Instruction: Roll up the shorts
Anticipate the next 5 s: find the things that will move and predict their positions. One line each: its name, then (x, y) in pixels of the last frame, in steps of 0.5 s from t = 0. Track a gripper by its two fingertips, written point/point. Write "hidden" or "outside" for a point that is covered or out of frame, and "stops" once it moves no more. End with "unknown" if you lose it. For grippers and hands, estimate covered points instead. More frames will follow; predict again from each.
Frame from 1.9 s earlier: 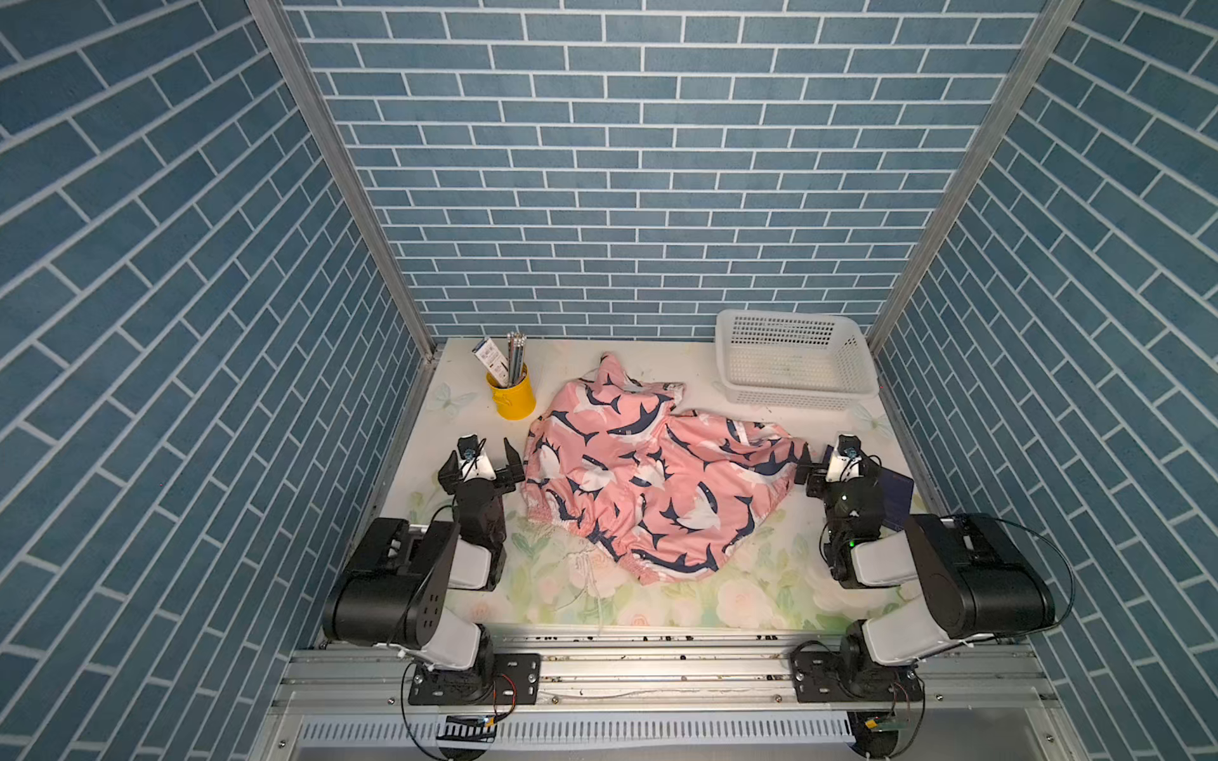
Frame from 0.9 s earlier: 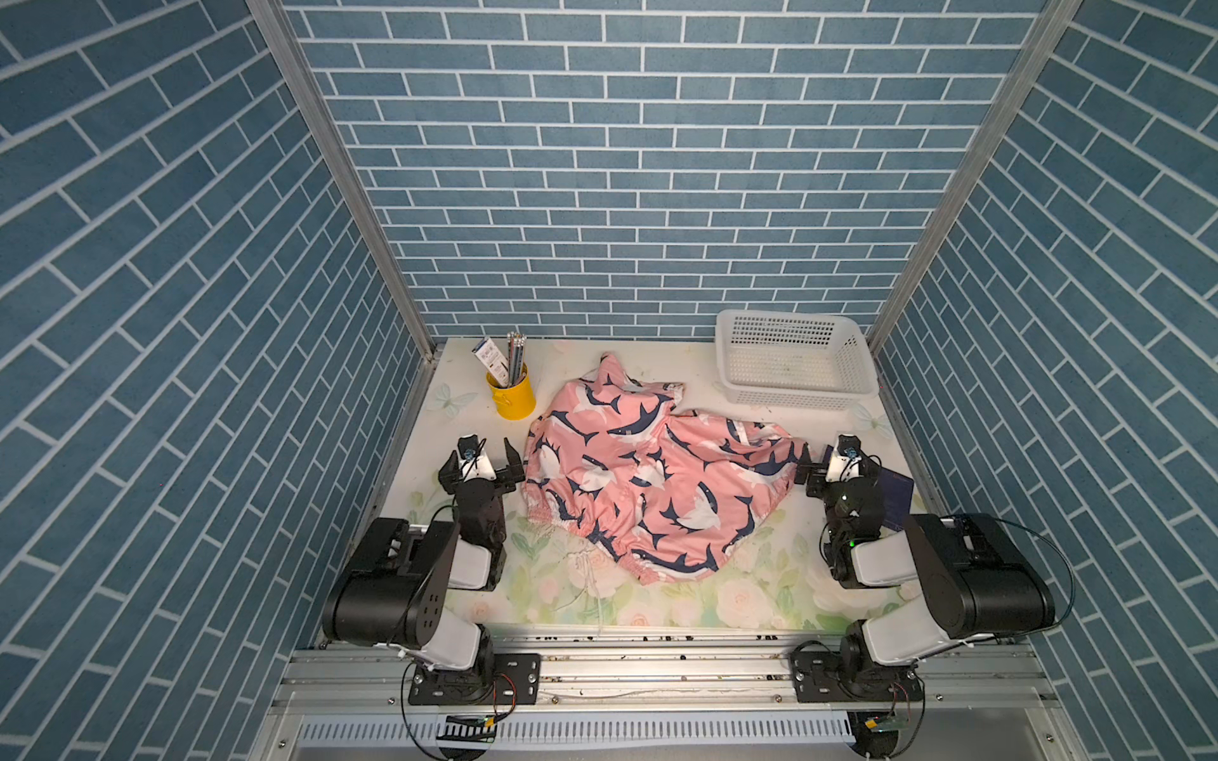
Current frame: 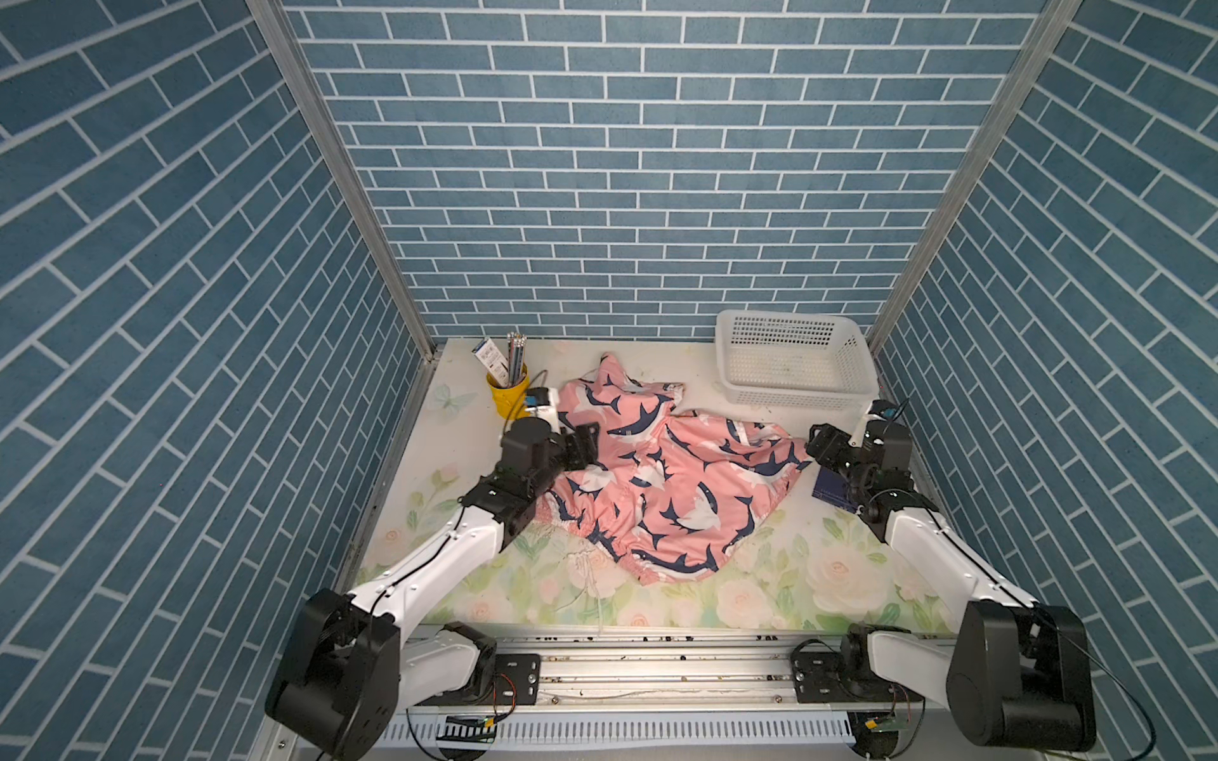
pink shark-print shorts: (651, 474) (651, 474) (651, 474) (651, 474) (649, 472) (647, 460) (646, 455) (640, 453) (630, 459) stops
robot's left gripper: (567, 430)/(598, 426) (641, 535)/(673, 557) (655, 553)/(679, 575) (658, 565)/(683, 593) (670, 578)/(671, 578) (658, 551)/(659, 552) (646, 552)/(647, 553) (615, 542)/(616, 542) (577, 538)/(579, 538) (555, 540)/(556, 539) (528, 552)/(567, 537)
robot's right gripper: (815, 428)/(846, 445) (791, 457)/(816, 475) (794, 458)/(817, 476) (797, 443)/(815, 461) (796, 454)/(797, 454) (817, 419)/(817, 420) (798, 363)/(799, 364) (710, 330)/(710, 330) (659, 334)/(659, 334) (628, 349)/(629, 350) (651, 322)/(665, 329)

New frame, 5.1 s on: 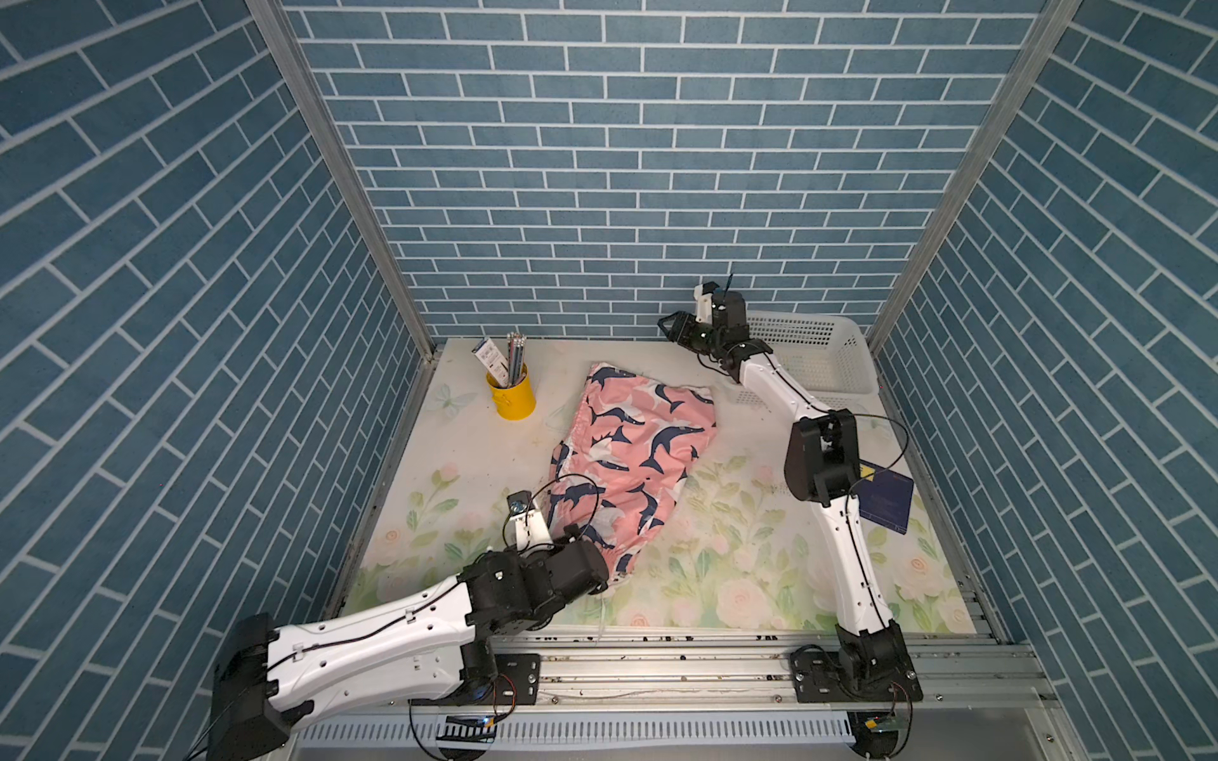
robot's left gripper: (534, 542)/(574, 528) (576, 540)/(613, 542) (577, 552)/(613, 553) (577, 516)/(619, 514) (567, 538)/(605, 535) (569, 540)/(603, 536) (574, 509)/(616, 505) (556, 544)/(589, 539) (576, 518)/(609, 514) stops
robot's right gripper: (656, 322)/(670, 329) (637, 407)/(650, 408) (664, 410)/(681, 412) (678, 399)/(699, 399) (664, 465)/(684, 465) (659, 426)/(675, 427) (668, 413)/(691, 413) (656, 457)/(671, 456) (662, 425)/(678, 426) (655, 487)/(677, 484) (645, 512)/(663, 508)

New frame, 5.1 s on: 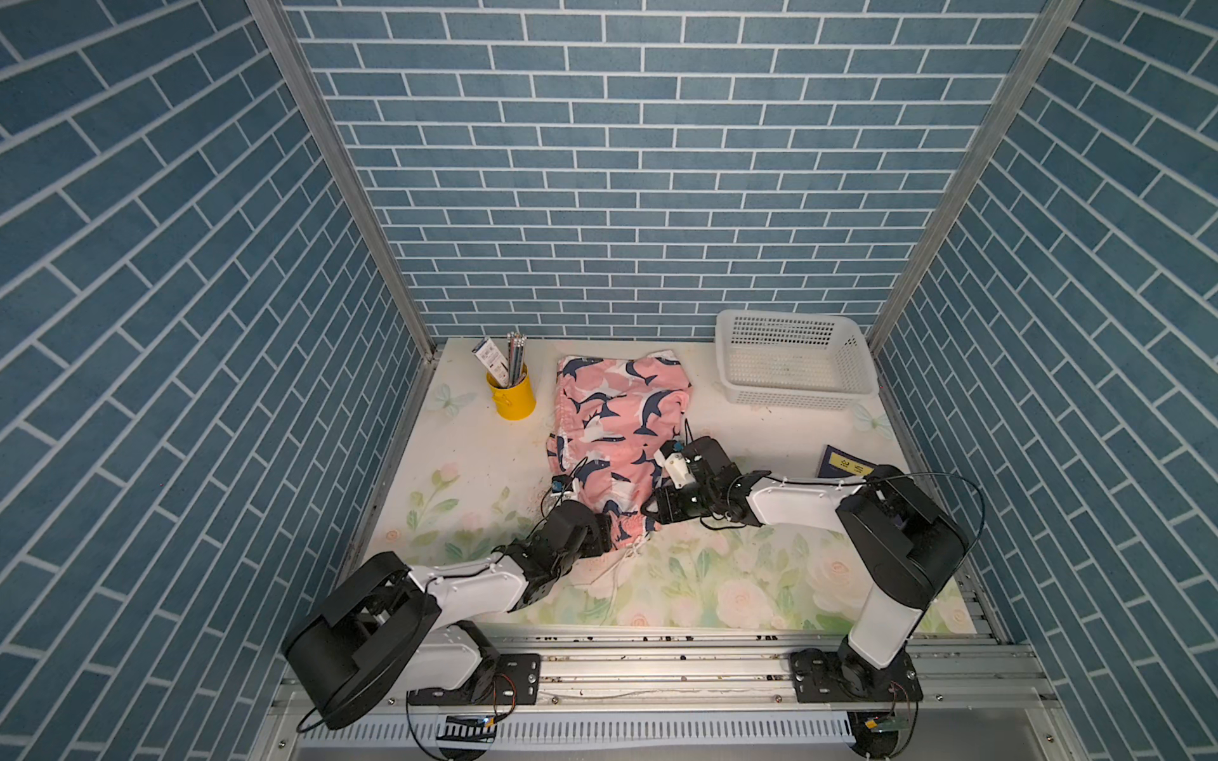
robot's left gripper: (578, 525)/(609, 520) (583, 518)/(612, 513) (604, 516)/(606, 515) (609, 507)/(611, 507) (606, 503)/(609, 502) (605, 484)/(607, 483) (608, 486)/(610, 485) (607, 484)/(609, 483) (605, 481)/(607, 480) (565, 484)/(591, 471) (527, 505)/(552, 489)
robot's right gripper: (642, 510)/(657, 507) (640, 505)/(640, 505) (637, 506)/(645, 506) (638, 509)/(653, 507) (648, 511)/(652, 511) (656, 500)/(683, 487) (630, 527)/(654, 488) (617, 533)/(636, 494) (623, 499)/(629, 490) (615, 513)/(615, 511) (596, 525)/(596, 523)

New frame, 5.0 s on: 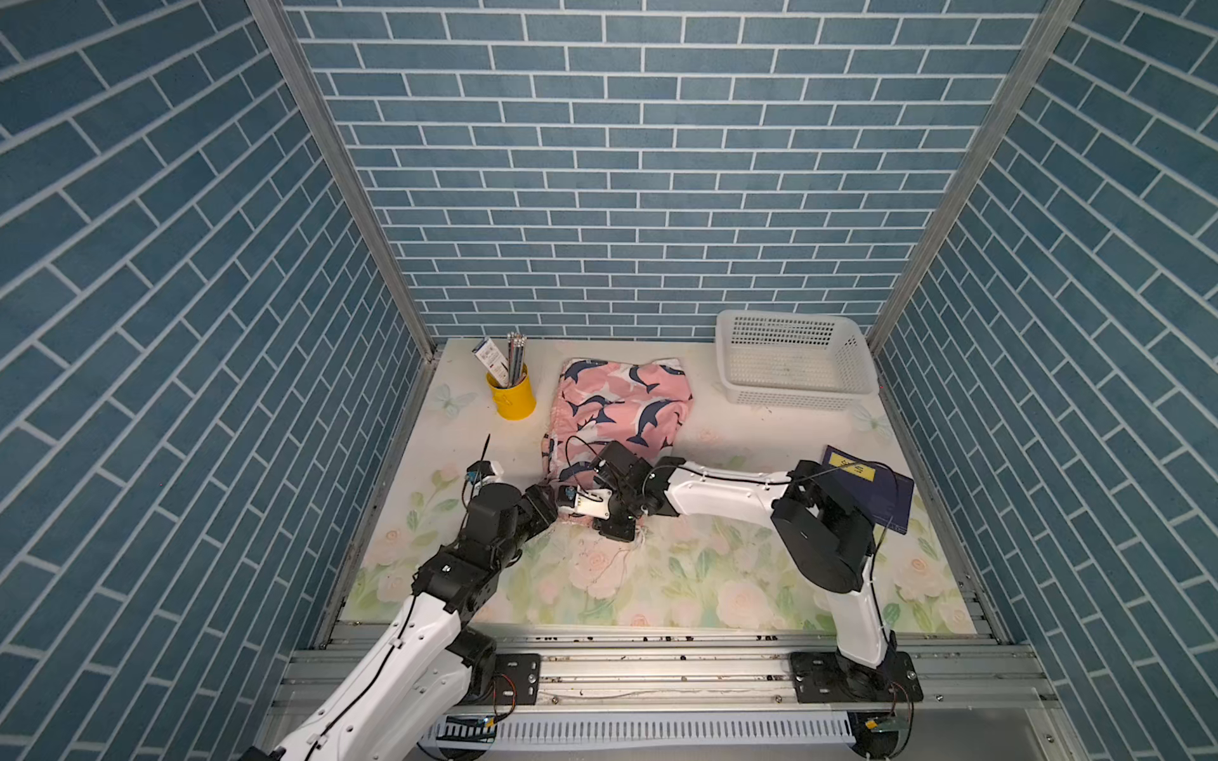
robot's left gripper: (527, 505)/(552, 489) (530, 537)/(555, 516) (541, 519)/(566, 500) (547, 513)/(570, 495) (565, 498)/(566, 497) (569, 490)/(570, 489) (570, 489)/(571, 488) (576, 483)/(578, 481) (577, 486)/(579, 485) (572, 485)/(577, 480) (540, 467)/(560, 447)
robot's right gripper: (596, 525)/(596, 523) (580, 524)/(580, 523) (582, 525)/(582, 524) (582, 525)/(582, 524) (584, 524)/(585, 523) (614, 500)/(624, 488) (630, 499)/(643, 478) (601, 540)/(606, 511) (601, 520)/(607, 495) (604, 496)/(604, 495) (597, 511)/(598, 510)

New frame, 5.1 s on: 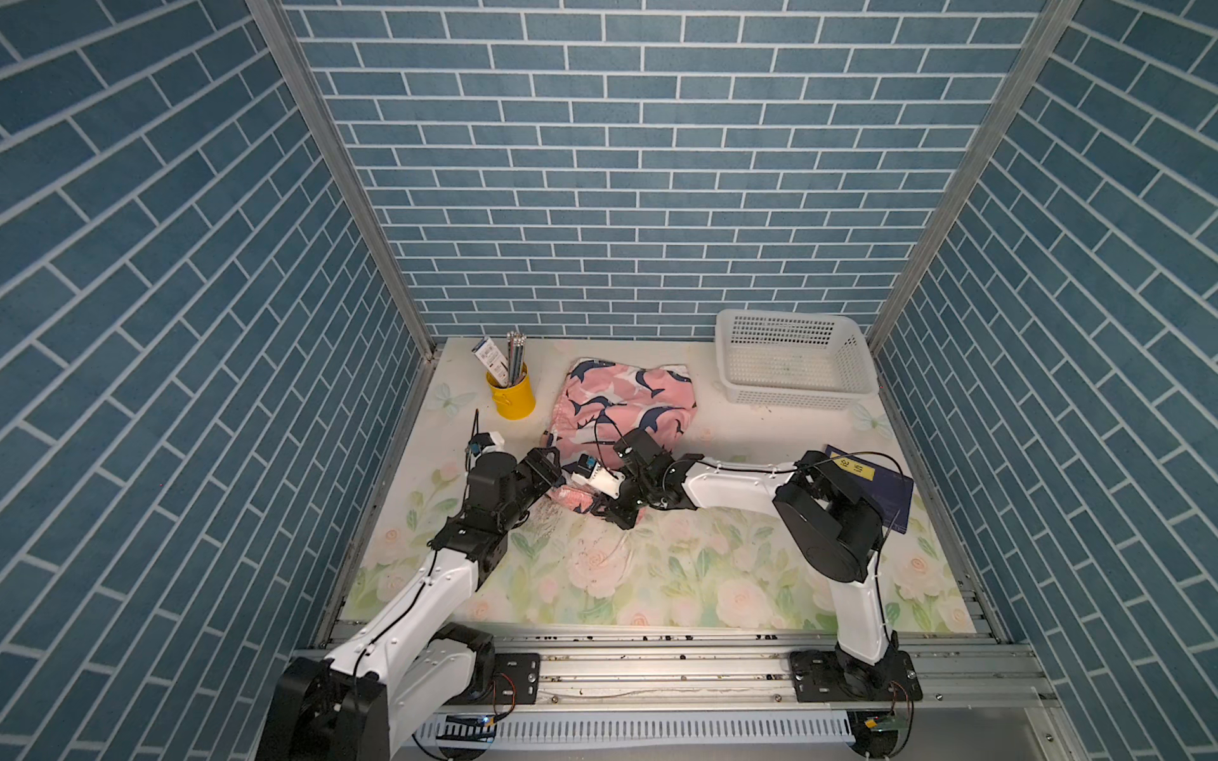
robot's left gripper: (537, 471)/(558, 451) (543, 510)/(566, 490) (555, 498)/(575, 481) (569, 479)/(571, 477) (574, 476)/(577, 474) (576, 478)/(579, 476) (575, 478)/(577, 476) (547, 471)/(571, 451) (541, 508)/(565, 487) (554, 489)/(576, 470) (563, 480)/(579, 464)
robot's right gripper: (594, 512)/(595, 510) (593, 513)/(594, 512) (592, 514)/(593, 514) (604, 501)/(613, 494) (608, 532)/(617, 507) (607, 512)/(616, 487) (608, 506)/(609, 503) (605, 505)/(606, 503) (598, 514)/(599, 513) (605, 508)/(606, 508) (606, 506)/(607, 506)

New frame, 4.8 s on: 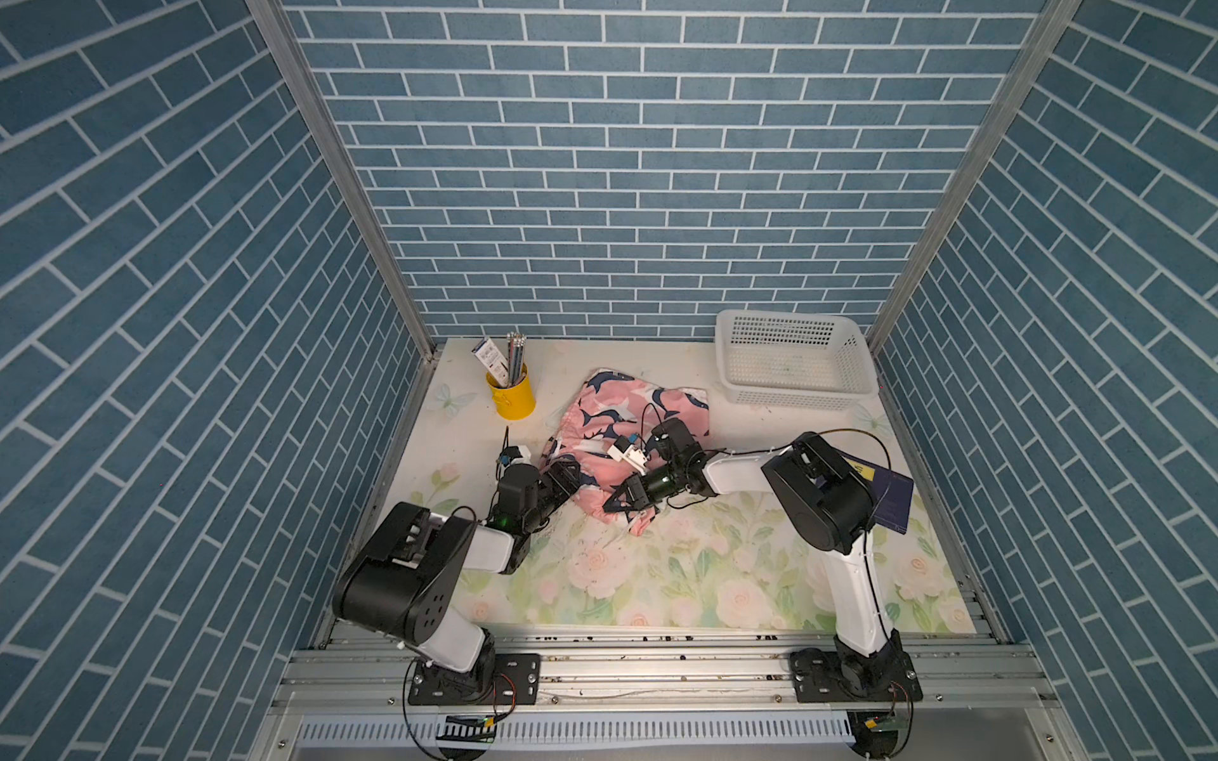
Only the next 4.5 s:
robot's left gripper: (559, 483)/(578, 465) (576, 467)/(577, 466) (577, 465)/(579, 464) (577, 466)/(579, 465) (577, 467)/(580, 465) (539, 469)/(562, 448) (542, 498)/(565, 478) (560, 484)/(581, 467) (579, 467)/(581, 466) (580, 466)/(582, 464)
robot's right gripper: (605, 508)/(606, 508) (614, 501)/(618, 500) (625, 491)/(639, 478) (608, 516)/(620, 491) (611, 495)/(612, 491) (606, 498)/(608, 496) (599, 515)/(600, 514) (608, 506)/(609, 506) (613, 502)/(617, 502) (611, 499)/(627, 480)

